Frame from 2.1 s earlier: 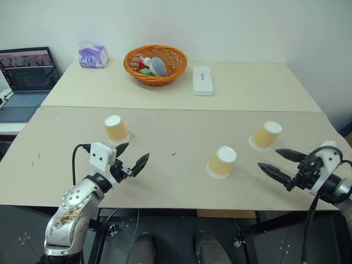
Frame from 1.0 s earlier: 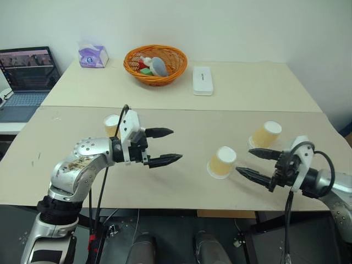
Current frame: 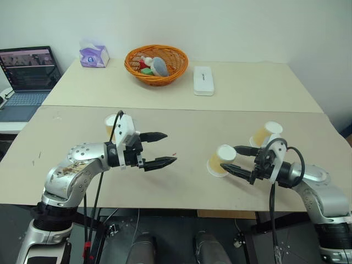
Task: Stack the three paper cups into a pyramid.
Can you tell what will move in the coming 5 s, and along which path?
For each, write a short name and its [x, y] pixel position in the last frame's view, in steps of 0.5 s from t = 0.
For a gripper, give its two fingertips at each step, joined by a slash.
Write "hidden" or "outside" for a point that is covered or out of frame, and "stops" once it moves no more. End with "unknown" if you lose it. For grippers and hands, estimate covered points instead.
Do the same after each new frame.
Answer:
yellow paper cup: [222, 161] [221, 157] [204, 148] [175, 143] [165, 144] [166, 145] stops
left gripper: [168, 135]/[177, 158] [156, 150]/[165, 171] [145, 161]/[153, 181] [142, 160]/[151, 180] [140, 159]/[151, 179] [142, 158]/[153, 177] [148, 156]/[157, 176] [159, 159]/[165, 182] [163, 160]/[168, 183] [164, 156]/[170, 179] [168, 153]/[175, 177]
right gripper: [233, 147]/[220, 164] [231, 145]/[219, 158] [214, 135]/[204, 148] [182, 128]/[174, 143] [170, 128]/[164, 144] [175, 124]/[169, 139] [217, 111]/[209, 124] [279, 102]/[260, 111] [292, 124]/[271, 128] [288, 129]/[268, 132] [283, 130]/[264, 133]

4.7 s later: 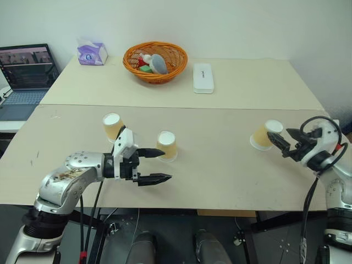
yellow paper cup: [266, 136] [266, 136] [262, 126] [258, 115] [224, 122] [202, 140] [193, 144] [189, 146] stops
left gripper: [166, 153]/[172, 176] [170, 153]/[177, 178] [163, 150]/[171, 174] [155, 147]/[165, 170] [148, 146]/[159, 167] [147, 147]/[158, 168] [149, 147]/[161, 168] [150, 147]/[162, 168] [150, 147]/[162, 168] [151, 144]/[163, 164] [132, 120]/[150, 131]
right gripper: [286, 129]/[267, 132] [281, 130]/[262, 133] [278, 117]/[259, 121] [274, 104]/[255, 109] [236, 106]/[223, 117] [208, 123]/[200, 137] [199, 127]/[191, 141] [193, 129]/[186, 143] [190, 130]/[183, 145] [201, 131]/[197, 146] [226, 119]/[219, 131]

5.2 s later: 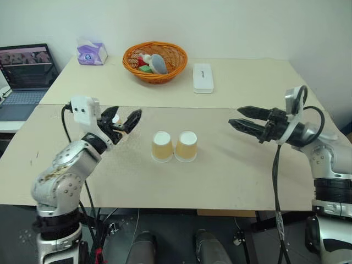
yellow paper cup: [117, 129] [117, 129] [117, 129] [117, 129] [118, 128] [133, 93] [176, 116] [180, 121] [182, 126] stops
left gripper: [118, 106]/[141, 109] [108, 113]/[130, 113] [103, 115]/[125, 114] [103, 116]/[124, 115] [106, 118]/[123, 117] [118, 82]/[138, 86] [168, 98]/[181, 115] [173, 102]/[184, 120] [175, 105]/[185, 124] [171, 94]/[183, 111] [142, 64]/[161, 69]
right gripper: [237, 109]/[228, 120] [235, 120]/[227, 132] [235, 121]/[227, 133] [236, 120]/[228, 132] [236, 121]/[228, 133] [237, 119]/[228, 131] [238, 120]/[229, 133] [240, 122]/[231, 135] [241, 122]/[232, 134] [242, 121]/[232, 134] [252, 120]/[239, 130]

